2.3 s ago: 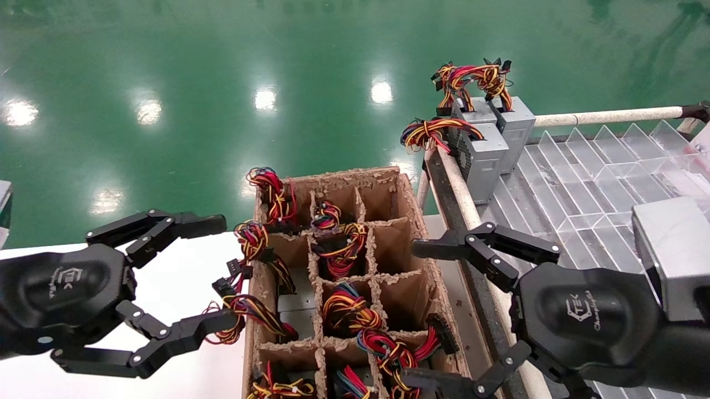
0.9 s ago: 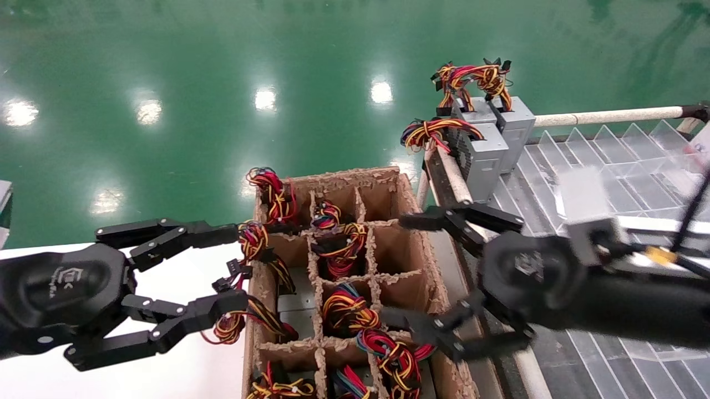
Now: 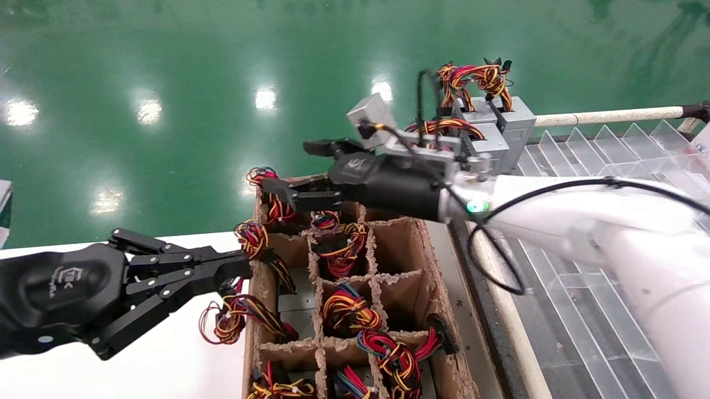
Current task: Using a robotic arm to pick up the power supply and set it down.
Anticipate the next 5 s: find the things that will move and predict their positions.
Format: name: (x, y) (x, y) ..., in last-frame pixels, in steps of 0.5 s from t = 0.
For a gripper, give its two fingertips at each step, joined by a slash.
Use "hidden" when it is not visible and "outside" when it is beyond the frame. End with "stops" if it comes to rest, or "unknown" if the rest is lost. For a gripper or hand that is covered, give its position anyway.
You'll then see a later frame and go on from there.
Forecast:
grey power supply with cable bundle: (283, 222) (283, 222) (283, 222) (283, 222) (284, 213) (293, 181) (366, 107) (489, 42) (606, 70) (568, 137) (539, 135)
robot's right gripper: (285, 199)/(314, 167) (269, 212)/(298, 182) (263, 205)/(289, 181) (265, 199)/(277, 188) (263, 180)/(267, 176) (264, 87)/(267, 83) outside outside outside (603, 19)/(608, 14) (578, 22)/(583, 18)

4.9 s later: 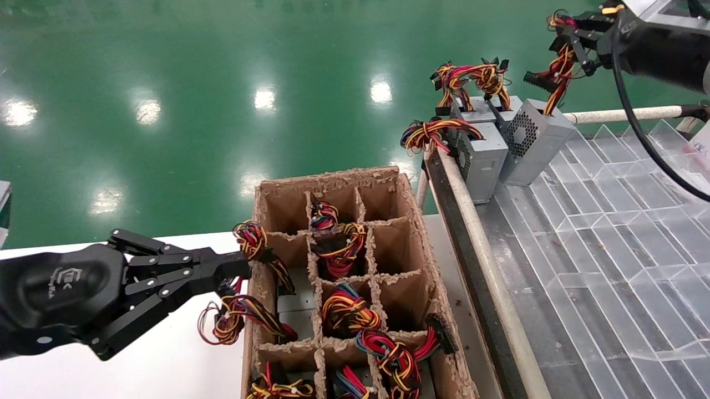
grey power supply with cable bundle: (538, 135) (540, 138) (524, 154) stops
robot's left gripper: (248, 259)/(247, 254) (248, 259)/(247, 254) (248, 259)/(247, 254) (248, 259)/(247, 254) (248, 259)/(247, 254) (248, 259)/(247, 254) (248, 259)/(247, 254) (248, 267)/(245, 247) (244, 288)/(237, 231) (235, 307)/(226, 220) (232, 311)/(222, 218)
robot's right gripper: (580, 23)/(584, 18) (549, 41)/(552, 37) (521, 65)/(524, 62) (516, 62)/(521, 56) (498, 52)/(515, 32) (454, 97)/(482, 64) (418, 157)/(447, 117) (403, 217)/(426, 167) (413, 314)/(425, 235) outside/(434, 292) (433, 390)/(433, 284)

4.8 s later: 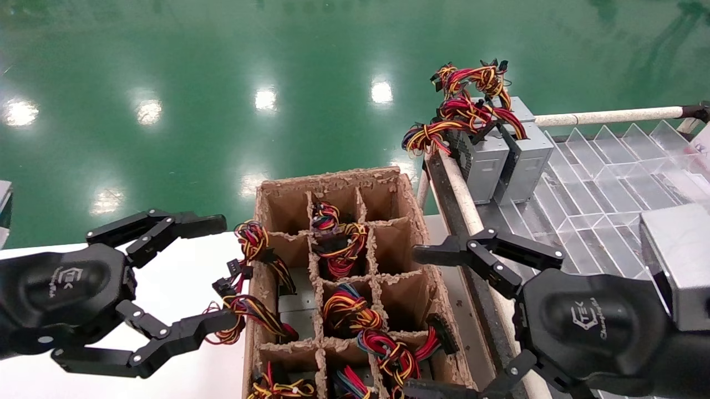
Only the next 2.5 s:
robot's right gripper: (434, 395)/(433, 287) (431, 385)/(432, 281) stops

